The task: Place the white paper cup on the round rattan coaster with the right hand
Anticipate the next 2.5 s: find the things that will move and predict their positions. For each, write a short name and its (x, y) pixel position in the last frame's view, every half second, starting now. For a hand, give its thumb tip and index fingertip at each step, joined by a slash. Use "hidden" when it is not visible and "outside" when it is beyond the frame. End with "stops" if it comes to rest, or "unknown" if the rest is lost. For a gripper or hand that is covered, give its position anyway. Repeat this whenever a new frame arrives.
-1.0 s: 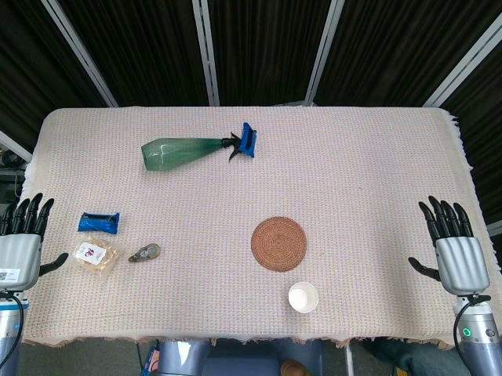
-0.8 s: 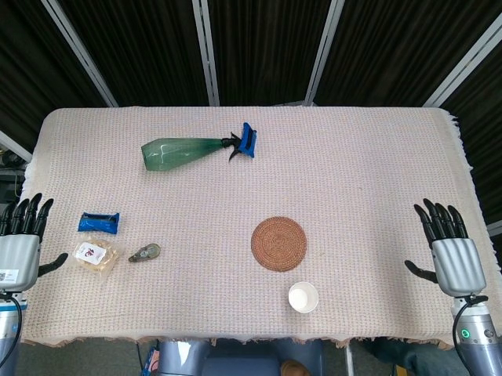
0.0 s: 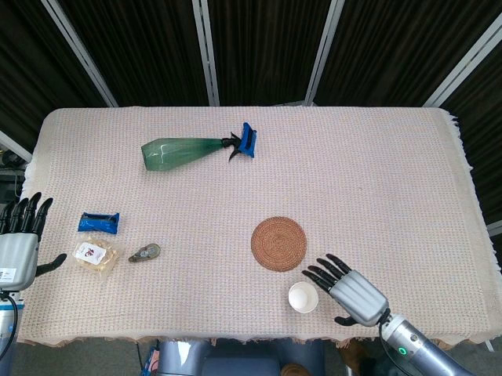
white paper cup: (303, 298) (303, 298) (300, 287) (296, 250) (289, 239) (284, 240)
right robot hand: (336, 319)/(303, 272) (310, 315)/(284, 281) (305, 300)/(287, 267) (299, 264)/(285, 231) (291, 253)/(279, 219) (295, 256)/(278, 212)

